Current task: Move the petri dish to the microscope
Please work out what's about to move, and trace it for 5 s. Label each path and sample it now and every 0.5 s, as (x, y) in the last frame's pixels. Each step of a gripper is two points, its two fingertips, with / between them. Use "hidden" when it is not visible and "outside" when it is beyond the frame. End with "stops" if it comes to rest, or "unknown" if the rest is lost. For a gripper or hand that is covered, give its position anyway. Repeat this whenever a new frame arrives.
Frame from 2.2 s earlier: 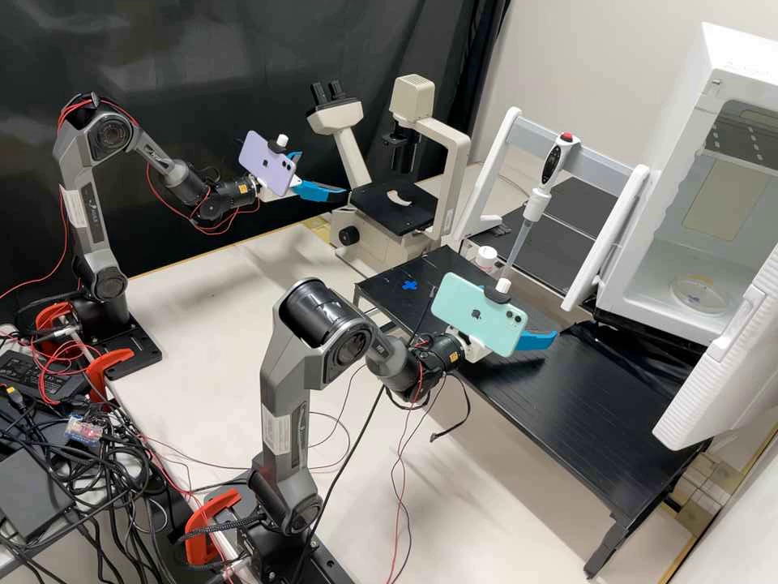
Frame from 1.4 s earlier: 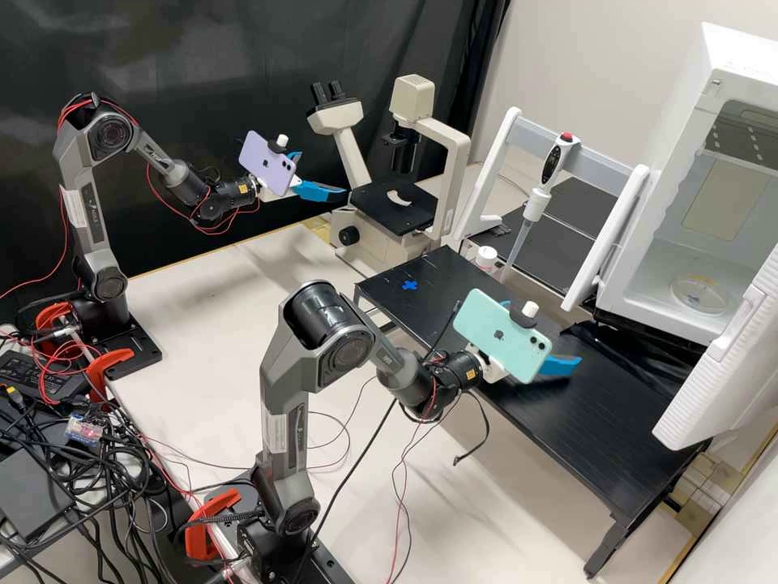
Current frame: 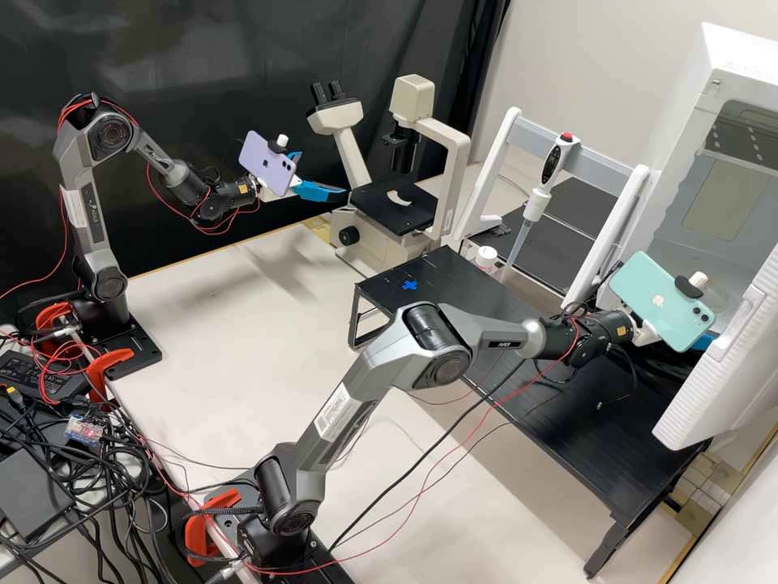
robot's right gripper: (728, 342)/(670, 279) (742, 337)/(682, 281) (741, 335)/(680, 280) (750, 321)/(683, 270) (744, 333)/(682, 281) (736, 322)/(696, 289) (735, 319)/(694, 286) (733, 320)/(692, 286) (733, 320)/(692, 286) (733, 339)/(694, 303) (721, 355)/(682, 316)

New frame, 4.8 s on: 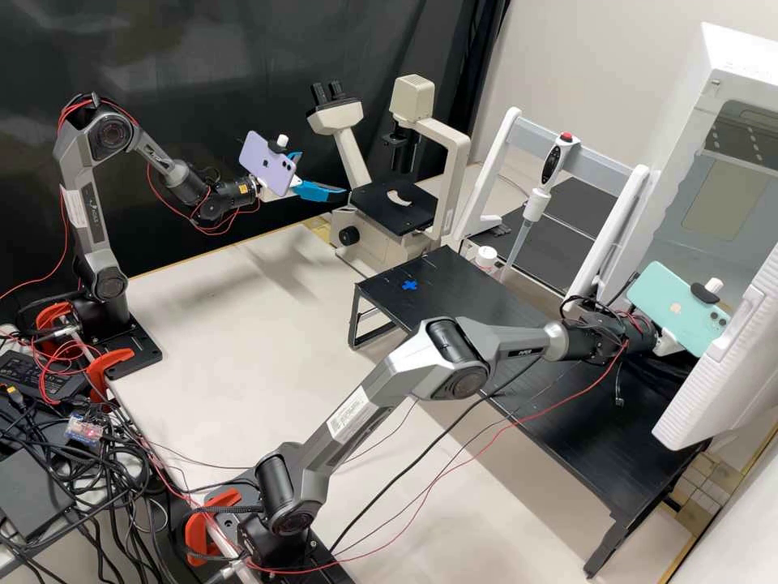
robot's right gripper: (729, 352)/(690, 315) (698, 359)/(659, 318) (625, 371)/(584, 331) (562, 334)/(516, 301) (488, 266)/(438, 251) (447, 222)/(398, 215) (445, 209)/(401, 198) (444, 181)/(402, 169) (421, 176)/(378, 167) (418, 187)/(376, 178) (413, 201)/(373, 193)

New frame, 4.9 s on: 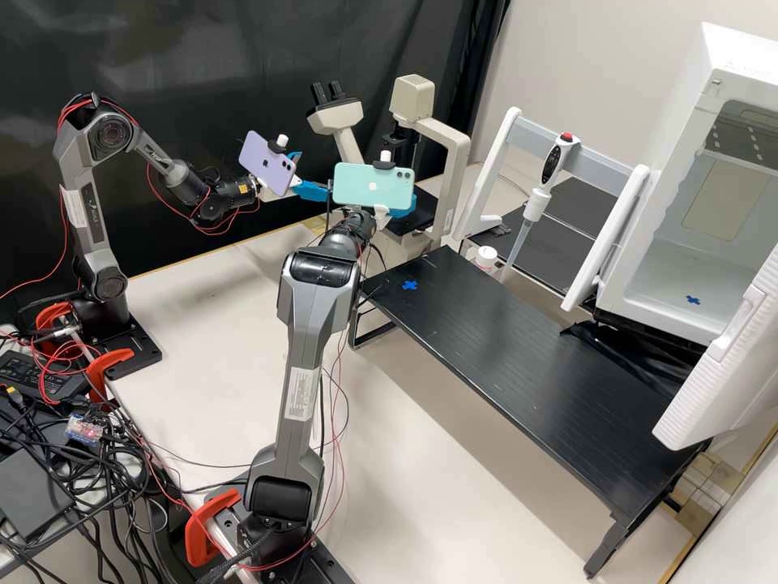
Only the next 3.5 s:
robot's right gripper: (412, 197)/(371, 190) (430, 201)/(391, 191) (426, 193)/(386, 186) (424, 201)/(385, 193) (430, 206)/(370, 193) (429, 212)/(368, 199) (428, 212)/(362, 200) (441, 229)/(366, 222)

